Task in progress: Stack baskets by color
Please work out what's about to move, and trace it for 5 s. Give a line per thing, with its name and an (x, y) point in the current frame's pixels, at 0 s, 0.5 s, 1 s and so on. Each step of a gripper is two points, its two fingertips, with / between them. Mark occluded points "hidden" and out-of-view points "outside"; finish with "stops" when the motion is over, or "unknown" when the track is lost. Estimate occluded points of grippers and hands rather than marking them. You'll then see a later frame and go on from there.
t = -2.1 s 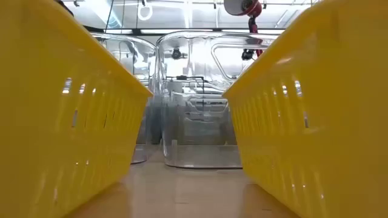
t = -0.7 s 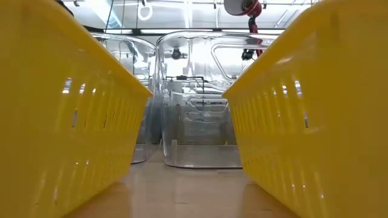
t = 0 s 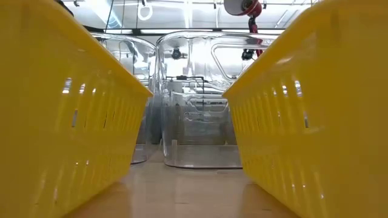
left gripper: (104, 30)/(102, 31) (104, 30)/(102, 31) (101, 28)/(99, 29) (102, 26)/(97, 20) (101, 22)/(96, 16) stops
right gripper: outside outside outside outside outside outside (294, 47)/(304, 47) (283, 55)/(296, 55) (267, 65)/(283, 66) (243, 78)/(262, 81) (229, 92)/(249, 94)

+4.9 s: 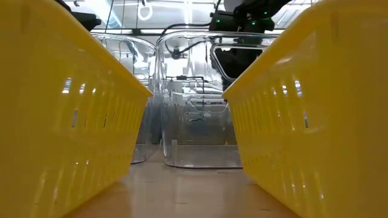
gray plastic basket: (253, 120) (253, 120) (254, 117) (256, 112) (258, 111) hidden hidden hidden (225, 66) (199, 67) (198, 82)
right gripper: (229, 90)/(250, 92) (226, 107)/(245, 108) (229, 109)/(241, 111) (234, 109)/(238, 111) (240, 107)/(244, 108) (252, 93)/(256, 94) (258, 73)/(262, 75) (239, 59)/(243, 61) (217, 52)/(221, 53) (190, 55)/(194, 56) (187, 70)/(191, 71)

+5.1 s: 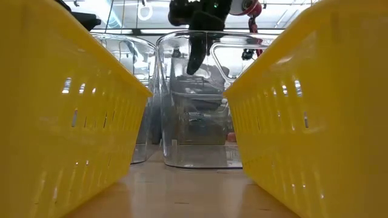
gray plastic basket: (199, 86) (201, 94) (202, 102) (203, 110) (203, 114) stops
right gripper: (188, 73)/(192, 74) (189, 80)/(194, 81) (190, 86)/(195, 87) (191, 91)/(196, 92) (190, 89)/(195, 90) (182, 84)/(189, 85) (163, 75)/(176, 75) (145, 62)/(162, 62) (135, 36)/(150, 38) (140, 57)/(160, 58) (140, 58)/(162, 59)

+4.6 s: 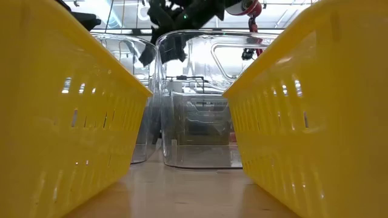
left gripper: (101, 22)/(96, 16) (101, 22)/(96, 16) (101, 23)/(96, 17) (102, 23)/(96, 18) (102, 24)/(96, 18) (102, 24)/(96, 18) (102, 24)/(96, 18) (102, 24)/(96, 18) (102, 24)/(96, 18) (102, 24)/(97, 18) (108, 31)/(103, 27)
right gripper: (141, 64)/(162, 64) (140, 57)/(161, 58) (138, 67)/(163, 65) (136, 77)/(165, 73) (139, 80)/(167, 80) (142, 82)/(170, 86) (149, 84)/(171, 90) (161, 85)/(169, 89) (164, 74)/(168, 77) (168, 58)/(172, 60) (186, 49)/(190, 51)

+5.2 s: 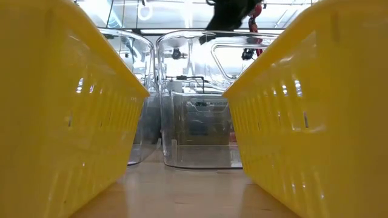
gray plastic basket: (136, 120) (136, 120) (136, 120) (136, 120) (136, 120) (136, 120) (145, 102) (160, 73) (181, 57) (198, 64) (196, 78)
left gripper: (113, 38)/(108, 36) (133, 61)/(126, 58) (128, 73)/(120, 74) (125, 87)/(111, 86) (123, 102)/(105, 101) (118, 109)/(108, 109) (124, 100)/(119, 101) (138, 81)/(133, 83) (158, 67)/(154, 70) (175, 67)/(171, 70) (175, 81)/(170, 83)
right gripper: (199, 41)/(203, 44) (219, 35)/(223, 36) (226, 40)/(230, 42) (233, 53)/(236, 56) (236, 58)/(238, 61) (238, 60)/(241, 63) (246, 59)/(249, 62) (257, 55)/(261, 58) (268, 54)/(272, 57) (275, 54)/(279, 58) (278, 54)/(281, 58)

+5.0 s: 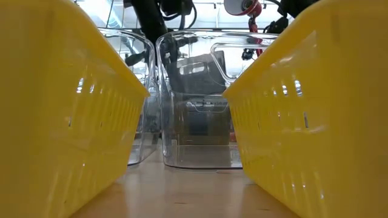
gray plastic basket: (196, 78) (195, 88) (196, 108) stops
left gripper: (175, 81)/(170, 83) (174, 82)/(168, 84) (178, 78)/(169, 79) (179, 59)/(172, 59) (158, 40)/(150, 38) (138, 20)/(133, 22) outside outside outside outside outside
right gripper: (278, 54)/(281, 58) (278, 54)/(281, 58) (280, 54)/(284, 57) (293, 49)/(297, 52) (296, 47)/(301, 49) (291, 47)/(297, 49) (291, 43)/(298, 45) (291, 39)/(300, 41) (199, 13)/(267, 28) (199, 36)/(258, 65) (194, 49)/(246, 77)

